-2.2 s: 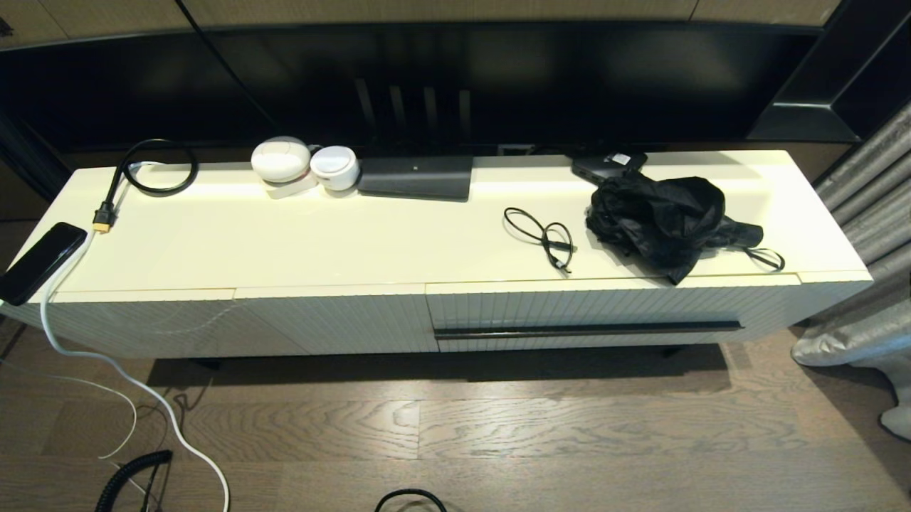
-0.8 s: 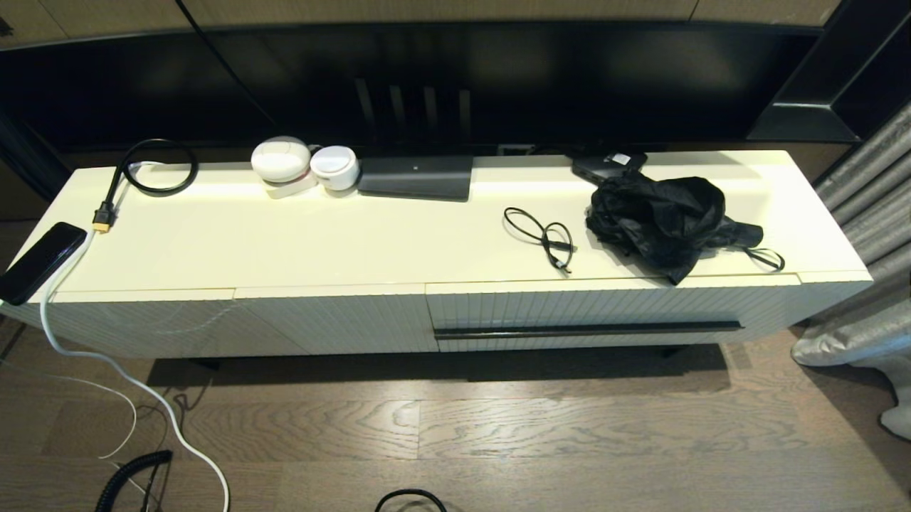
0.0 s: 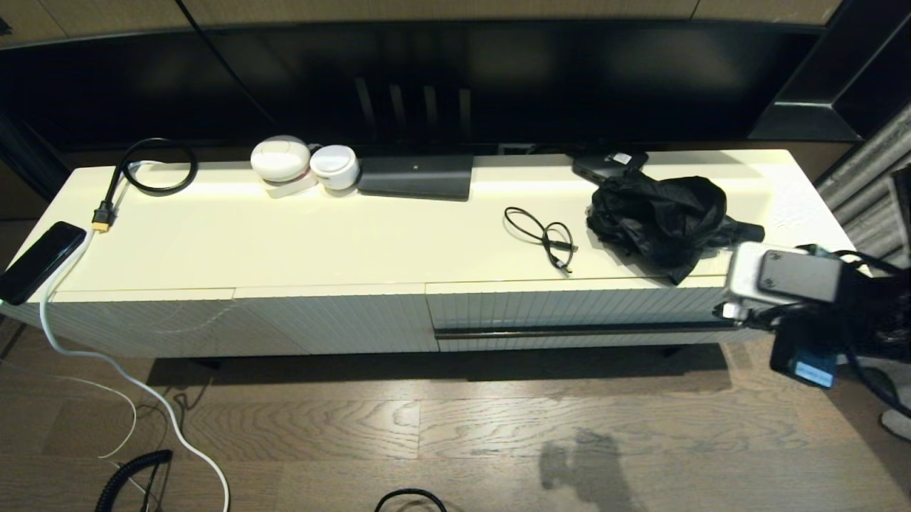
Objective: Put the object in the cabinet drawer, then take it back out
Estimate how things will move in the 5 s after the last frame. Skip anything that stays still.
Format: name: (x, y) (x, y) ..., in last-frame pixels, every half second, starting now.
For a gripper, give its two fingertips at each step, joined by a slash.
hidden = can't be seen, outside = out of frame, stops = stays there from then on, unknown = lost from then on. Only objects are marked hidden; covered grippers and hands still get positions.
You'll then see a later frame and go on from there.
robot's right gripper: (722, 310)/(722, 308) (678, 380)/(677, 378) (652, 396)/(649, 385) (646, 416)/(632, 369) (628, 404)/(618, 348) (620, 382)/(612, 326) (618, 371)/(613, 317) (615, 369)/(611, 317) (622, 381)/(616, 327) (629, 401)/(620, 343) (638, 430)/(626, 368)

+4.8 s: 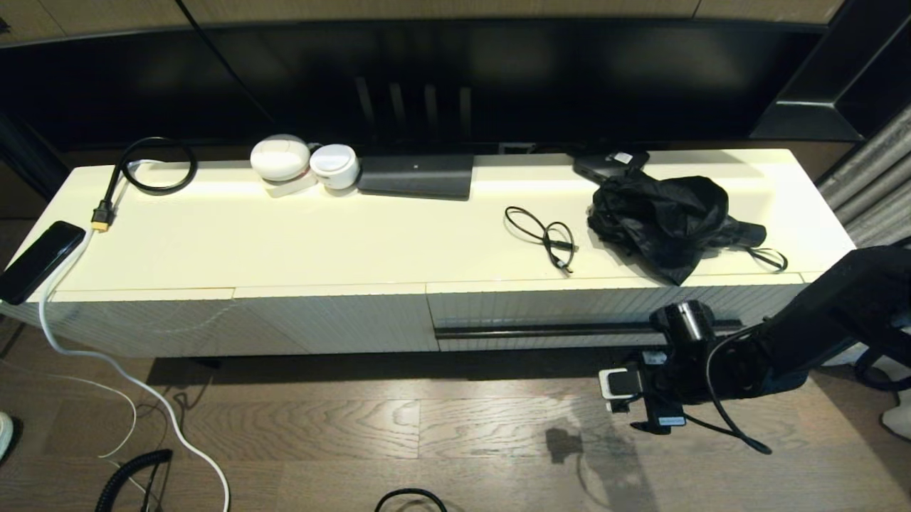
robot's right gripper: (635, 423)/(624, 362) (642, 426)/(631, 363) (627, 395)/(623, 335) (614, 381)/(613, 325) (611, 381)/(609, 325) (613, 398)/(610, 341) (618, 418)/(612, 357) (631, 438)/(623, 374) (656, 435)/(648, 362) (725, 422)/(715, 367) (715, 355)/(715, 353)

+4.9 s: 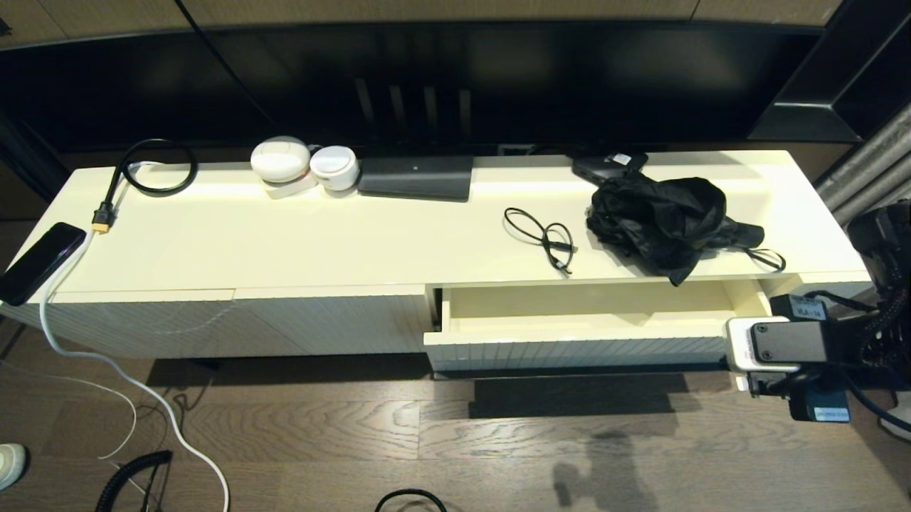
cream cabinet drawer with black handle: (611, 329) (611, 329) (611, 329) (611, 330) (614, 340) (617, 348) (619, 352) (621, 357) stops
robot's right gripper: (728, 367)/(728, 365) (666, 325)/(665, 324) (630, 308)/(630, 307) (636, 329)/(636, 328) (641, 363)/(640, 361) (651, 391)/(651, 389) (665, 414)/(665, 413) (660, 377)/(660, 376) (687, 301)/(687, 299) (714, 261)/(715, 259) (708, 255)/(708, 253)

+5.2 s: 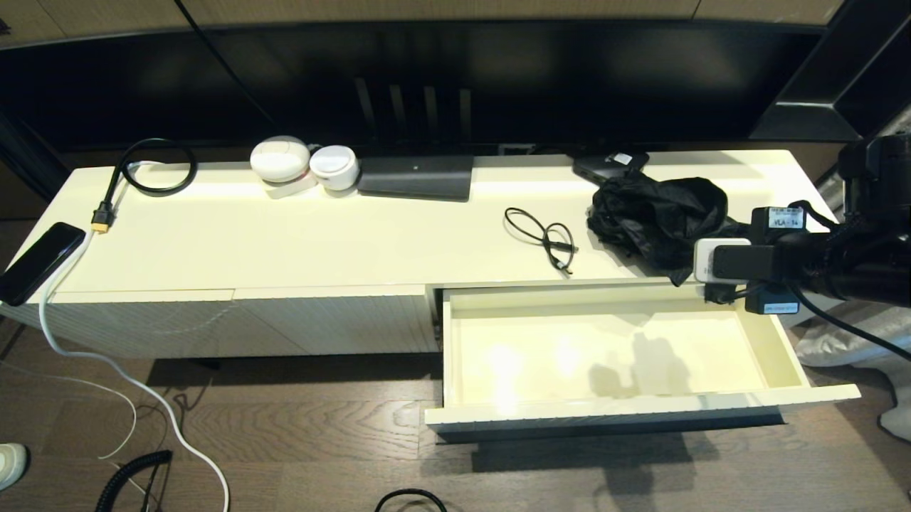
black folded umbrella: (666, 225) (666, 225) (666, 225) (666, 225) (666, 224) (664, 221) (669, 217) (684, 218) (683, 259) (662, 309) (635, 329)
robot's right gripper: (711, 261)/(711, 260) (711, 278)/(714, 237) (691, 272)/(698, 211) (666, 256)/(673, 193) (650, 245)/(660, 183) (647, 234)/(653, 203) (654, 232)/(658, 211) (683, 228)/(686, 209) (678, 264)/(683, 244) (664, 327)/(667, 307) (624, 338)/(625, 322)

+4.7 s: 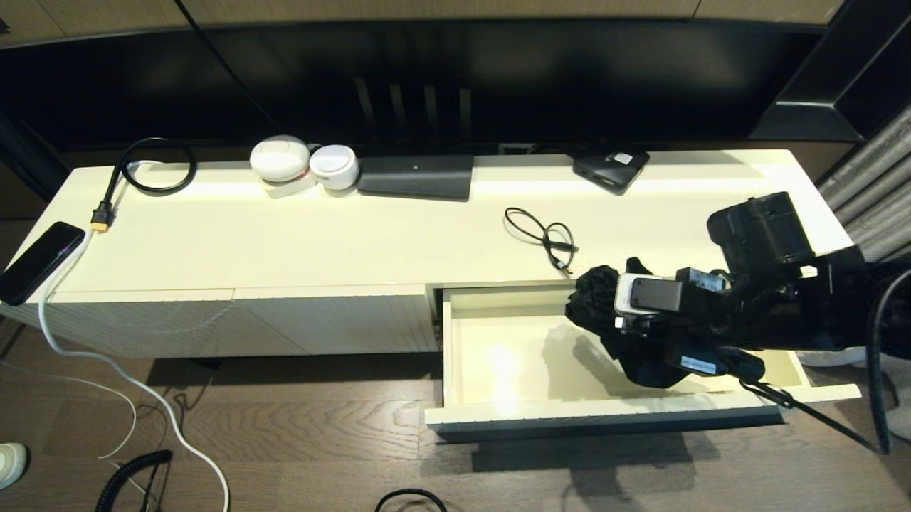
black folded umbrella: (649, 326) (623, 333) (605, 339) (601, 344) stops
robot's right gripper: (645, 333)/(648, 315) (612, 341)/(613, 325) (600, 347)/(601, 322) (604, 350)/(610, 299) (636, 337)/(657, 270) (633, 331)/(683, 275) (583, 299)/(643, 266) (547, 282)/(603, 256) (540, 275)/(594, 250) (535, 272)/(587, 247) (533, 272)/(583, 248)

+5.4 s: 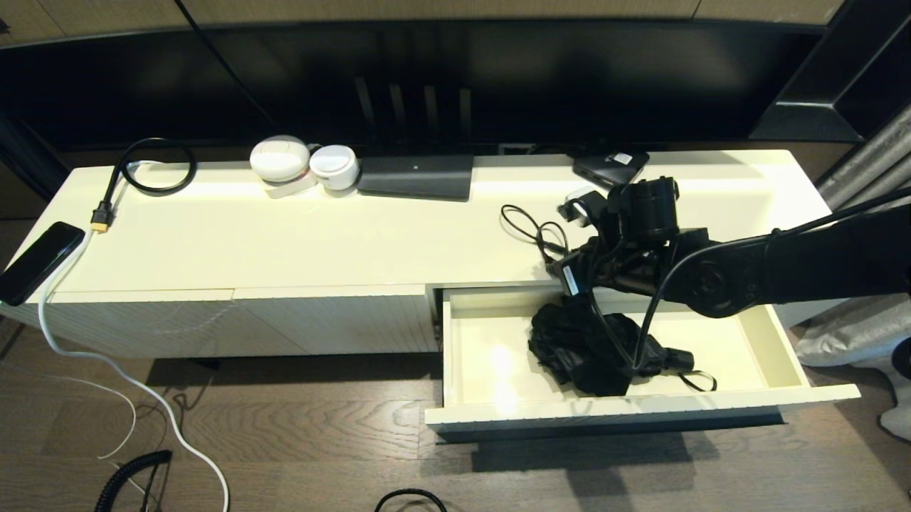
thin black looped cable: (539, 236) (552, 221) (564, 205) (615, 264) (670, 318) (672, 349) (649, 336) (645, 332) (643, 330) (640, 329) (631, 331)
robot's right gripper: (546, 266)/(571, 254) (558, 252)/(559, 251) (573, 240)/(575, 239) (636, 305)/(637, 304) (706, 358)/(708, 357) (704, 387)/(705, 386) (674, 370)/(675, 370) (659, 365)/(660, 364) (664, 351)/(666, 350) (663, 364)/(675, 357) (649, 361)/(691, 339)

